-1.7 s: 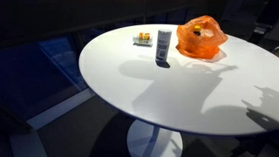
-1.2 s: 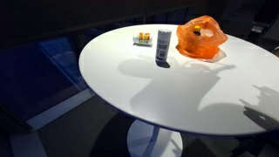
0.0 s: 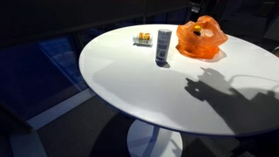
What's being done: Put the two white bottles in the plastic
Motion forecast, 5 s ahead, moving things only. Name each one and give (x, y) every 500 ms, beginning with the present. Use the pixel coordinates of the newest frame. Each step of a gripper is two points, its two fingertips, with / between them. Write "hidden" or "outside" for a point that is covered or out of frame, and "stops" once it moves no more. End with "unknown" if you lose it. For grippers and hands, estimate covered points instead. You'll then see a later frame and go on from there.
tall white bottle: (163, 46) (163, 46) (163, 46) (163, 46) (164, 29) (175, 7) (191, 3) (210, 3) (214, 9) (214, 16) (215, 24)
black robot gripper: (193, 22)/(205, 17) (175, 28)/(187, 22) (159, 34)/(171, 28) (158, 38)/(166, 34) (160, 20)/(168, 17) outside outside outside outside outside (213, 15)/(222, 13)

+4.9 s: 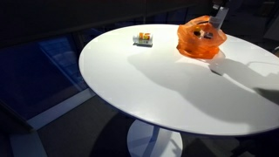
tall white bottle: (215, 23) (213, 29) (210, 33) (207, 36) (205, 38) stops
black robot gripper: (214, 14)/(223, 13) (211, 20)/(221, 19) (210, 26)/(218, 24) (208, 31)/(215, 29) (208, 29)/(214, 27) (207, 22)/(214, 19) (201, 11)/(210, 8) (188, 10)/(198, 7) (171, 16)/(184, 10) (161, 22)/(171, 15) (158, 26)/(168, 19)

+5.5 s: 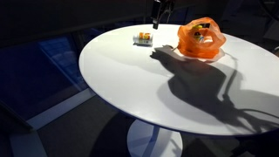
small white bottle with orange label: (143, 39) (143, 39) (143, 39) (143, 38) (143, 34) (143, 26) (150, 19) (165, 17) (183, 15) (202, 16) (214, 23)
black robot gripper: (155, 28)/(167, 23) (150, 33)/(161, 27) (145, 37)/(155, 31) (145, 40)/(151, 34) (145, 38)/(150, 32) (145, 30)/(150, 25) (152, 24)/(157, 18) (167, 21)/(172, 16) (187, 20)/(192, 15) (206, 20)/(211, 15) (217, 27)/(222, 22)

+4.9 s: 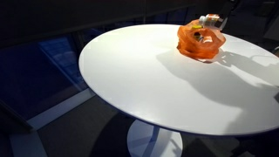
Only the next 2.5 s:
small white bottle with orange label: (213, 22) (214, 25) (210, 30) (206, 35) (205, 38) (205, 38)
black robot gripper: (217, 26)/(221, 21) (217, 30)/(222, 25) (213, 34)/(218, 29) (207, 33)/(215, 29) (211, 27)/(220, 23) (222, 19)/(231, 16)

